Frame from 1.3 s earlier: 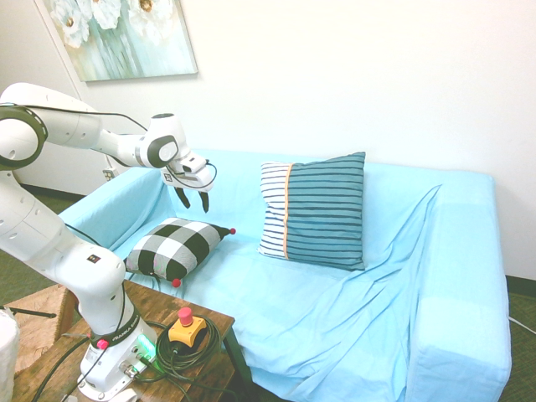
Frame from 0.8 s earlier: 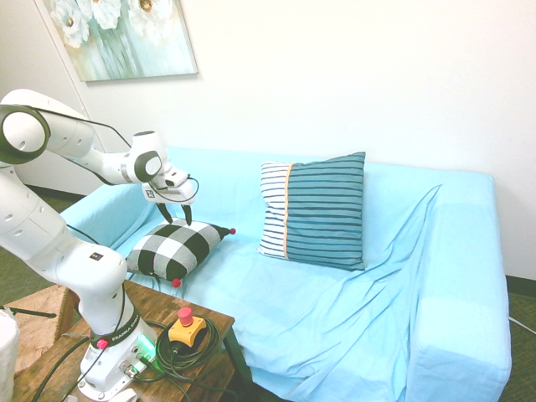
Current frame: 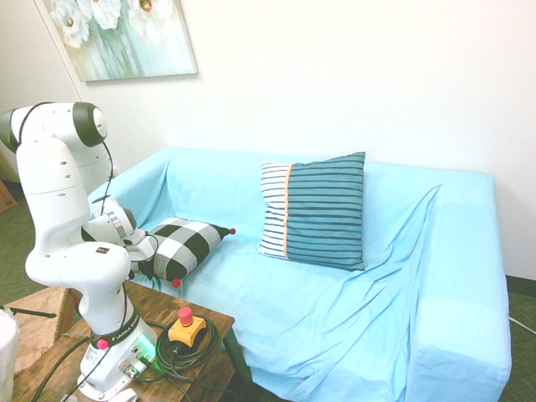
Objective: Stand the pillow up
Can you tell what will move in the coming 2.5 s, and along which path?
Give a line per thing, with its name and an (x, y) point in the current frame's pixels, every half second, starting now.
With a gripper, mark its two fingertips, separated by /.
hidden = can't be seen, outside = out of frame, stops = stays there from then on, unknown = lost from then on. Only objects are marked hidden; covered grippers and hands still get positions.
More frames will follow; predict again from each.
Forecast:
black and white checkered pillow: (176, 247) (176, 247) (179, 245) (184, 228) (199, 209) (214, 203)
gripper: (150, 278)/(133, 277) (154, 289)/(138, 286) (159, 276)/(144, 272) (170, 235)/(156, 232) (190, 196)/(176, 195) (197, 180)/(183, 178)

